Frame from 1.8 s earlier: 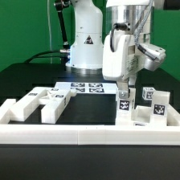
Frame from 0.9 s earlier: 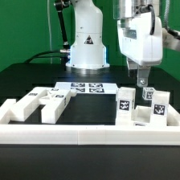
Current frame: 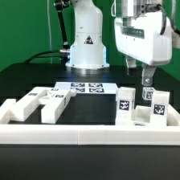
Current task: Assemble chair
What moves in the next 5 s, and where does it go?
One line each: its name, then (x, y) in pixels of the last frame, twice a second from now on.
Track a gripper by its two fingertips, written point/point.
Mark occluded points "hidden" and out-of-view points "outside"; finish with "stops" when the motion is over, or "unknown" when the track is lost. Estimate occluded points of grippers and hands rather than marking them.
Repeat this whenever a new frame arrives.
gripper: (133, 76)/(145, 83) (124, 75)/(142, 80) (121, 79)/(147, 82) (121, 79)/(148, 82) (118, 79)/(149, 82) (116, 89)/(145, 92) (114, 92)/(143, 95) (109, 102)/(138, 106) (105, 106)/(134, 109) (109, 110)/(138, 113) (112, 114)/(136, 117)

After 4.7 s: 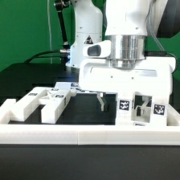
white chair seat with two legs: (142, 114) (142, 114) (142, 114) (133, 100) (131, 98) (128, 92) (122, 93) (116, 96) (112, 99) (113, 100) (116, 100)
gripper: (109, 112)/(137, 115) (118, 115)/(130, 116) (120, 116)/(122, 116) (113, 101)/(114, 101) (112, 98)/(113, 98) (110, 84)/(111, 85) (104, 85)/(105, 85) (98, 86)/(99, 86) (91, 88)/(92, 89) (87, 86)/(97, 88) (75, 82)/(98, 87)

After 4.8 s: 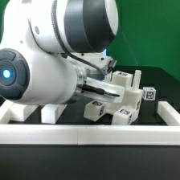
gripper: (79, 84)/(100, 89) (74, 83)/(98, 89) (68, 84)/(92, 89) (63, 82)/(87, 87) (59, 82)/(86, 83) (57, 84)/(86, 85) (48, 86)/(78, 86) (40, 88)/(71, 88) (35, 90)/(66, 91) (31, 92)/(61, 94) (30, 93)/(59, 96)

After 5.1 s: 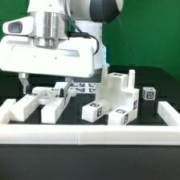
white chair backrest: (43, 102) (43, 102) (43, 102) (43, 102) (43, 102) (42, 102) (42, 102) (42, 99) (45, 90) (47, 82) (53, 74)
gripper: (30, 94)/(59, 97) (32, 95)/(61, 98) (34, 97)/(63, 99) (38, 98)/(67, 99) (35, 103)/(64, 104) (37, 109)/(65, 111) (43, 110)/(60, 111) (45, 110)/(58, 111) (50, 100)/(63, 100) (53, 83)/(66, 83) (53, 84)/(66, 84)

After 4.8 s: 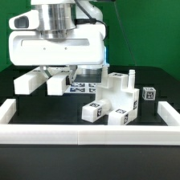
white chair backrest: (49, 77) (58, 69) (67, 62) (80, 58) (92, 57) (101, 57) (110, 56) (116, 57) (116, 58) (120, 60) (119, 61)
gripper: (53, 84)/(66, 84) (58, 72)/(71, 72) (70, 67)/(83, 67) (82, 63)/(95, 63) (93, 63)/(106, 63) (100, 62)/(111, 63) (111, 61)/(122, 62) (117, 62)/(129, 63) (118, 64)/(130, 65) (121, 66)/(134, 67) (120, 67)/(133, 69)

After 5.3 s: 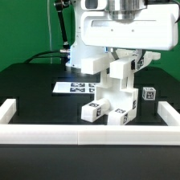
white chair seat with two legs: (113, 99) (113, 99) (115, 100) (118, 100) (121, 97) (122, 96) (122, 96) (120, 98) (118, 101) (117, 101) (116, 102)
white chair backrest: (118, 61) (119, 64) (121, 68) (126, 71) (132, 78) (134, 79) (134, 79) (131, 79) (126, 79) (126, 80) (125, 80)
gripper: (120, 67)/(133, 69) (121, 70)/(134, 71) (120, 75)/(132, 77) (122, 76)/(132, 79) (117, 75)/(137, 80) (116, 74)/(139, 80) (118, 57)/(141, 60) (113, 64)/(135, 69) (108, 73)/(130, 78) (104, 75)/(128, 80) (97, 79)/(122, 83)

